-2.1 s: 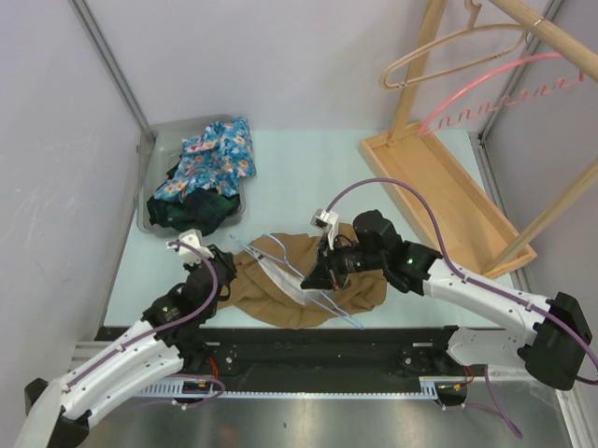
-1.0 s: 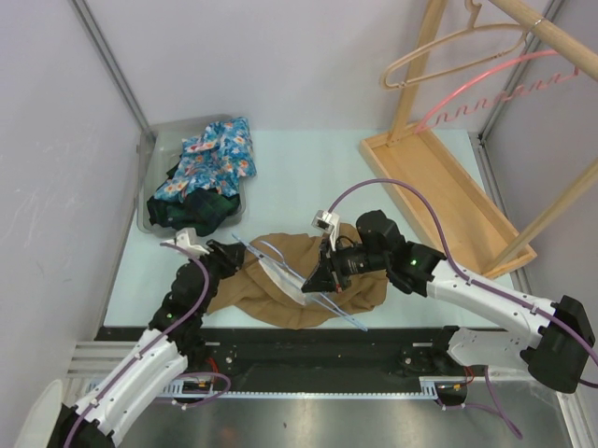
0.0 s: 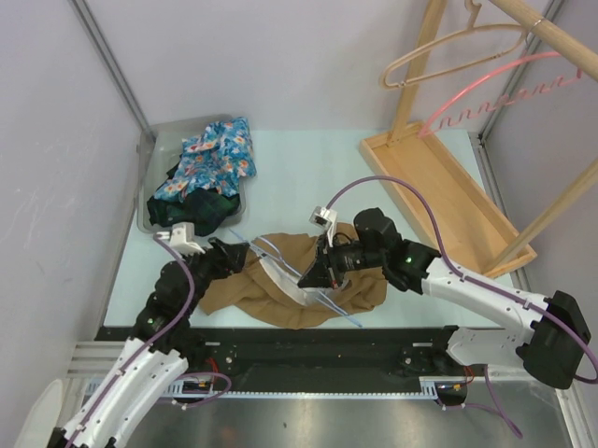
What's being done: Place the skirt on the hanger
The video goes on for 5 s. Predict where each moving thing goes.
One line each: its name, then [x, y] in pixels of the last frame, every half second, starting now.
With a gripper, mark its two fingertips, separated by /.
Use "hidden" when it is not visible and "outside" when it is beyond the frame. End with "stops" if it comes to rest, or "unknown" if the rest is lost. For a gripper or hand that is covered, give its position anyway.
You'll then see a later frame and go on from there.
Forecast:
light blue wire hanger: [292, 274] [297, 266] [298, 275] [292, 278] [280, 277] [263, 258] [253, 250] [254, 250] [255, 247] [259, 228] [270, 209]
robot's left gripper: [225, 247]/[247, 243] [234, 234]/[260, 243] [264, 243]/[279, 267] [284, 247]/[290, 264] [290, 254]/[290, 254] [275, 229]/[275, 229] [264, 216]/[264, 216] [264, 216]/[264, 216] [263, 217]/[263, 217] [262, 200]/[262, 200] [278, 175]/[278, 175]
robot's right gripper: [299, 283]/[299, 283] [304, 274]/[304, 274] [305, 285]/[305, 285] [297, 282]/[297, 282] [297, 274]/[297, 274] [322, 242]/[329, 238] [325, 295]/[344, 282] [331, 321]/[350, 301] [354, 294]/[354, 294] [352, 247]/[352, 247] [349, 213]/[349, 213]

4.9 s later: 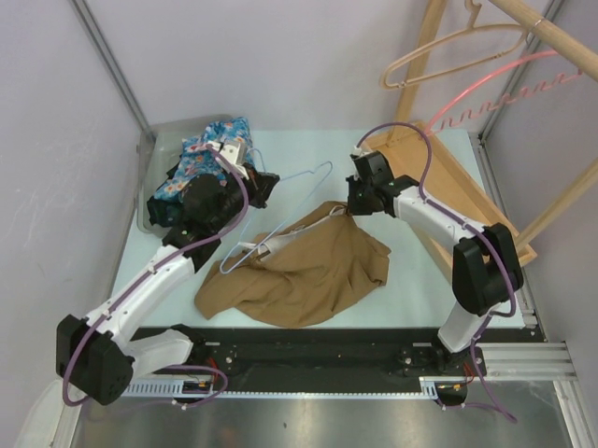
light blue wire hanger: [270, 207] [271, 222] [271, 228] [270, 230] [269, 231] [269, 231] [270, 228] [275, 225] [284, 228] [287, 229] [283, 225]
robot's left gripper: [277, 175]/[277, 175] [286, 194]/[286, 194] [284, 201]/[284, 201] [278, 200]/[278, 200] [277, 202]/[277, 202] [278, 202]/[278, 202] [278, 198]/[278, 198] [286, 194]/[286, 194] [298, 198]/[298, 198] [299, 199]/[299, 199] [294, 196]/[294, 196]
robot's right gripper: [348, 212]/[348, 212] [349, 230]/[349, 230] [348, 233]/[362, 231] [334, 223]/[342, 221] [326, 231]/[338, 230] [334, 231]/[337, 231] [346, 226]/[346, 226] [361, 214]/[361, 214] [352, 212]/[352, 212] [351, 216]/[351, 216] [364, 203]/[364, 203]

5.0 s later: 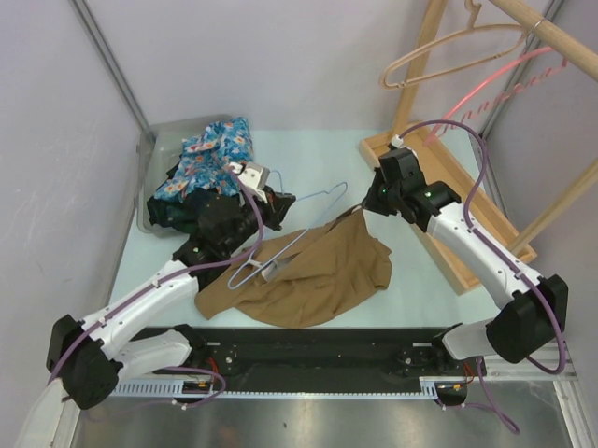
light blue wire hanger: [283, 225] [286, 231] [284, 236] [282, 238] [279, 235] [283, 240] stops
robot's left gripper: [294, 196]/[294, 196] [299, 201]/[299, 201] [297, 213]/[297, 213] [294, 211]/[294, 211] [292, 208]/[292, 208] [298, 217]/[298, 217] [301, 224]/[301, 224] [298, 218]/[298, 218] stops
robot's right gripper: [364, 203]/[364, 203] [372, 196]/[372, 196] [370, 196]/[370, 196] [369, 197]/[369, 197] [367, 199]/[367, 199] [365, 199]/[365, 199] [364, 199]/[364, 199] [350, 212]/[355, 214] [333, 220]/[341, 220] [337, 210]/[345, 210] [336, 210]/[343, 211]

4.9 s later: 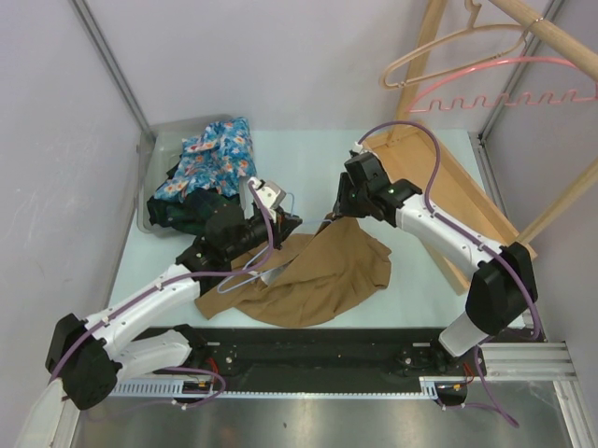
robot's left gripper: [301, 219]/[301, 219] [301, 219]/[301, 219] [298, 216]/[298, 216] [298, 214]/[298, 214] [297, 212]/[297, 212] [294, 210]/[294, 210] [297, 209]/[297, 209] [298, 206]/[298, 206] [293, 204]/[293, 204] [298, 209]/[298, 209] [303, 211]/[303, 211]
robot's right gripper: [335, 210]/[343, 210] [342, 216]/[343, 216] [351, 212]/[351, 212] [353, 205]/[353, 205] [357, 199]/[357, 199] [360, 198]/[360, 198] [362, 196]/[362, 196] [358, 196]/[358, 196] [354, 201]/[354, 201] [357, 197]/[357, 197] [363, 192]/[363, 192]

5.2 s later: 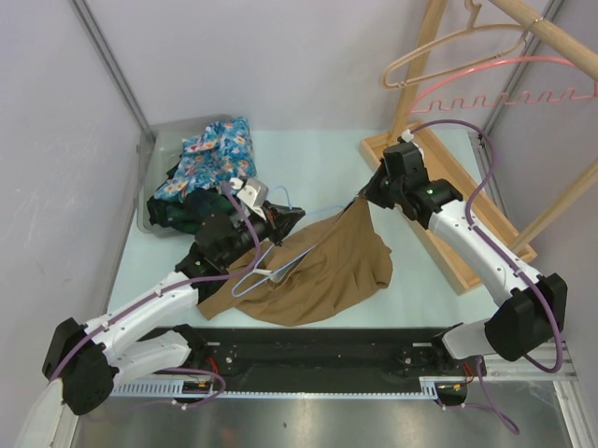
robot's left gripper: [304, 211]/[304, 211] [300, 209]/[300, 209] [300, 207]/[300, 207] [307, 204]/[307, 204] [304, 196]/[304, 196] [303, 197]/[303, 197] [303, 198]/[303, 198] [303, 200]/[303, 200] [304, 203]/[304, 203] [298, 206]/[298, 206] [297, 203]/[297, 203]
robot's right gripper: [362, 193]/[362, 193] [365, 207]/[365, 207] [378, 217]/[378, 217] [376, 204]/[385, 208] [346, 212]/[356, 211] [351, 217]/[360, 216] [351, 220]/[355, 219] [356, 216]/[356, 216] [371, 205]/[371, 205] [351, 214]/[355, 214] [343, 224]/[353, 222]

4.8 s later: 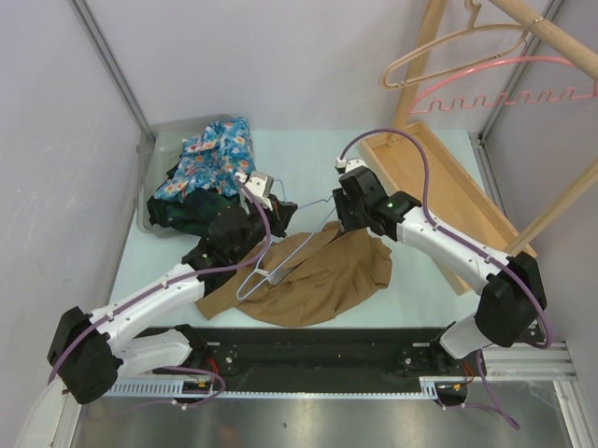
light blue wire hanger: [283, 234] [285, 234] [285, 234] [286, 235] [291, 238] [295, 243] [293, 245] [289, 243] [288, 245] [290, 250] [291, 250]
robot's left gripper: [295, 204]/[295, 204] [297, 203]/[297, 203] [297, 203]/[297, 203] [298, 203]/[298, 203] [304, 214]/[304, 214] [308, 218]/[308, 218] [304, 220]/[304, 220] [298, 216]/[298, 216] [301, 220]/[301, 220] stops
robot's right gripper: [341, 222]/[352, 218] [340, 227]/[348, 225] [347, 215]/[347, 215] [359, 215]/[359, 215] [376, 214]/[376, 214] [379, 211]/[379, 211] [377, 209]/[377, 209] [376, 207]/[376, 207] [376, 206]/[376, 206] [376, 203]/[376, 203] [371, 203]/[371, 203]

